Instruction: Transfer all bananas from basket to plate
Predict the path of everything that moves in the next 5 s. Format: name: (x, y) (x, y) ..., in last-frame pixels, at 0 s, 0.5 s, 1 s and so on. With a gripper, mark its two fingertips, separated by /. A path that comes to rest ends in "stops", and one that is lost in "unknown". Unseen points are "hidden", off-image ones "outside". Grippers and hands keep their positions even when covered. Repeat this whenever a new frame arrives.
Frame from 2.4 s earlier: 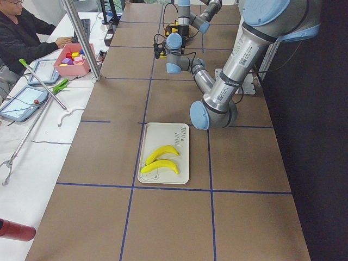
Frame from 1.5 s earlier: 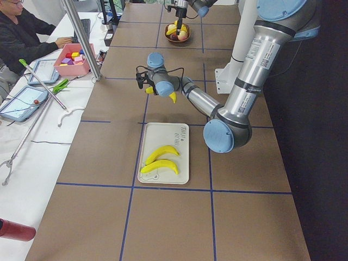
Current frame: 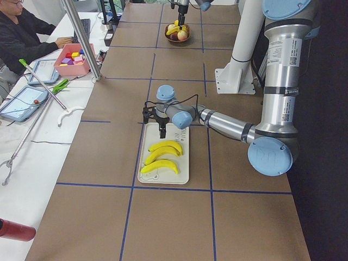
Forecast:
yellow banana: (176, 30) (176, 30) (176, 30) (176, 30) (176, 30) (176, 30) (176, 29) (175, 24) (175, 20) (170, 32) (169, 41)
robot's left gripper: (161, 137)/(161, 124) (161, 134)/(160, 121) (161, 134)/(160, 121) (161, 134)/(160, 121) (161, 133)/(160, 120) (161, 133)/(160, 120) (161, 133)/(160, 119) (161, 133)/(160, 119) (161, 131)/(160, 118) (157, 113)/(155, 100) (159, 85)/(155, 72)
robot's right gripper: (180, 29)/(179, 26) (179, 26)/(179, 22) (176, 28)/(176, 25) (178, 31)/(178, 28) (180, 30)/(180, 27) (182, 29)/(182, 26) (182, 30)/(182, 28) (182, 29)/(182, 28) (180, 18)/(180, 18) (173, 27)/(173, 27) (176, 46)/(176, 46)

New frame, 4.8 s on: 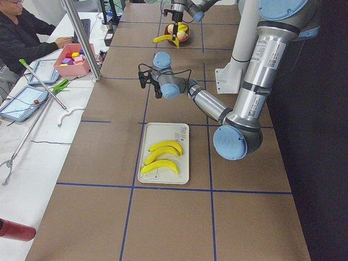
yellow banana: (167, 39) (171, 45) (173, 48) (173, 49) (173, 50) (174, 50) (174, 51) (169, 64) (163, 81) (156, 98) (158, 114)
robot's left gripper: (156, 97)/(153, 83) (164, 70)/(160, 56) (164, 58)/(159, 44) (166, 58)/(162, 45) (168, 58)/(164, 45) (170, 56)/(167, 46) (171, 54)/(169, 49) (170, 53)/(168, 49) (160, 64)/(159, 60) (151, 96)/(149, 91) (154, 125)/(153, 121)
robot's right gripper: (173, 39)/(173, 40) (180, 50)/(180, 51) (183, 53)/(183, 53) (184, 52)/(183, 53) (183, 51)/(183, 52) (183, 51)/(182, 52) (183, 51)/(182, 52) (185, 47)/(183, 50) (190, 40)/(188, 42) (184, 37)/(182, 36) (172, 32)/(171, 28)

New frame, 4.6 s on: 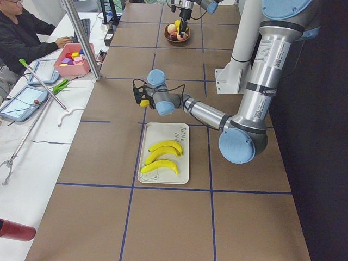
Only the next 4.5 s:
yellow banana: (154, 103) (159, 119) (162, 129) stops
robot's left gripper: (151, 107)/(150, 103) (155, 130)/(153, 124) (156, 138)/(155, 124) (150, 147)/(151, 131) (143, 174)/(147, 155) (154, 193)/(157, 172) (159, 196)/(160, 175) stops
robot's right gripper: (180, 36)/(179, 34) (170, 30)/(169, 25) (166, 18)/(164, 13) (168, 9)/(166, 4) (172, 4)/(170, 0) (172, 4)/(171, 1) (173, 3)/(172, 0) outside stops

